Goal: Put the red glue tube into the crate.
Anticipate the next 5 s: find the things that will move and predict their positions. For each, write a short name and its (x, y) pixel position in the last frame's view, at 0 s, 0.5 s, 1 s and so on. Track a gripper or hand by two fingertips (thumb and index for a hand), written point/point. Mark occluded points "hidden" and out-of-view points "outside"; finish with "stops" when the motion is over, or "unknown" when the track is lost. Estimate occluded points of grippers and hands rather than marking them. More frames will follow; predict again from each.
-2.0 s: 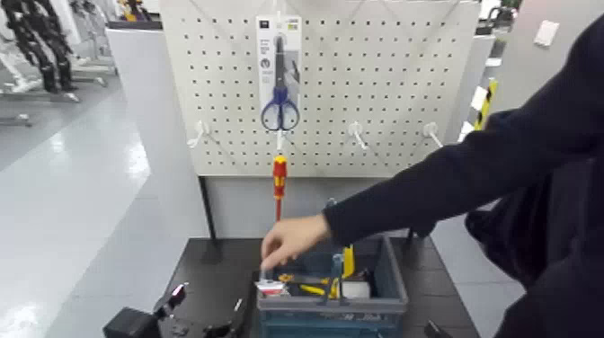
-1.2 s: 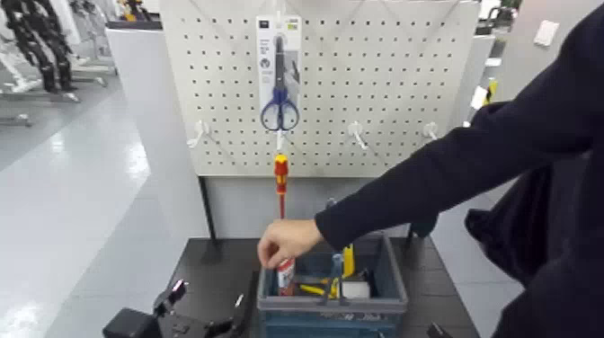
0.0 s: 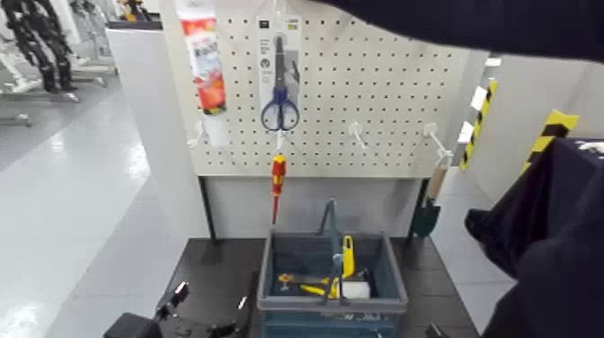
red and white glue tube: (206, 70) (179, 59) (178, 58) (174, 66) (180, 70) (176, 76) stops
left gripper: (185, 284)/(245, 298) (185, 284)/(245, 298) (185, 284)/(245, 298) (185, 284)/(245, 298) (185, 284)/(246, 298) (185, 284)/(246, 298) (185, 283)/(245, 297) (187, 268)/(244, 283) (180, 231)/(230, 247) (160, 187)/(205, 199) (150, 145)/(193, 159)
human hand: outside outside outside outside outside outside (559, 264)/(551, 266) (566, 258)/(559, 260) (573, 256)/(567, 258) (583, 260)/(577, 262) (587, 263)/(580, 265)

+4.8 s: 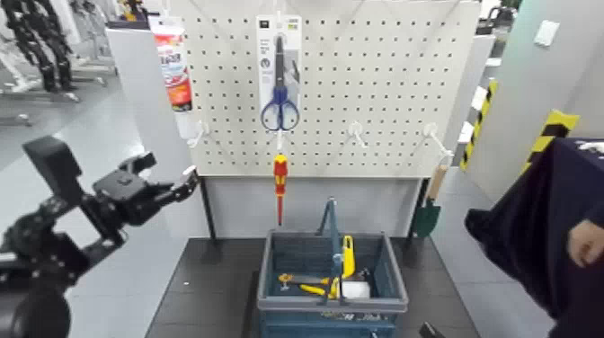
red and white glue tube: (175, 76) (176, 75) (178, 74) (177, 74) (176, 74) (180, 73) (185, 69) (188, 54) (213, 50) (239, 55) (267, 101)
left gripper: (151, 158)/(193, 171) (149, 127)/(191, 142) (148, 96)/(190, 113) (153, 78)/(190, 99) (162, 73)/(197, 93) (171, 71)/(200, 84) (180, 68)/(200, 74) (184, 54)/(203, 59) (207, 48)/(227, 55) (231, 53)/(252, 61) (260, 100)/(280, 108)
right gripper: (372, 332)/(426, 324) (369, 332)/(422, 323) (366, 332)/(419, 321) (365, 331)/(416, 321) stops

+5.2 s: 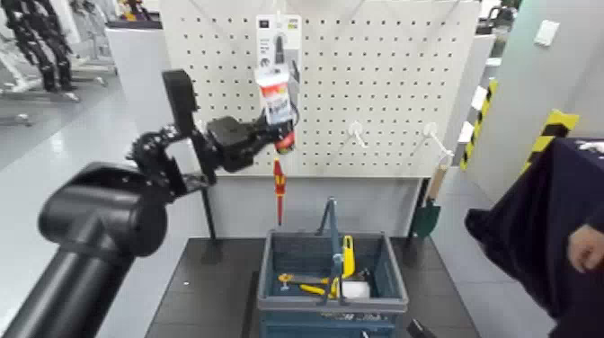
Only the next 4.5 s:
red and white glue tube: (278, 119) (291, 166) (295, 203) (294, 226) (295, 240) (282, 282) (278, 290) stops
orange and metal hand tool: (307, 280) (307, 280) (307, 280) (307, 280) (307, 280) (307, 280) (307, 280) (307, 280) (314, 276) (324, 269)
left gripper: (272, 119)/(292, 127) (284, 168)/(303, 175) (285, 204)/(304, 210) (285, 226)/(304, 232) (286, 239)/(305, 245) (287, 229)/(307, 245) (276, 217)/(303, 242) (240, 230)/(281, 253) (195, 266)/(250, 282) (176, 294)/(240, 303)
right gripper: (363, 332)/(413, 321) (363, 332)/(413, 321) (363, 332)/(413, 321) (361, 332)/(411, 320) (360, 332)/(410, 320) (360, 332)/(409, 319) (360, 331)/(410, 318) (365, 332)/(413, 319) (370, 332)/(421, 319) (373, 330)/(427, 320)
human hand: (587, 267)/(579, 270) (587, 267)/(579, 270) (587, 267)/(579, 270) (586, 270)/(579, 273) (584, 279)/(577, 281) (563, 281)/(555, 284) (429, 255)/(416, 259) (320, 274)/(316, 263) (290, 272)/(284, 266) (298, 260)/(291, 256)

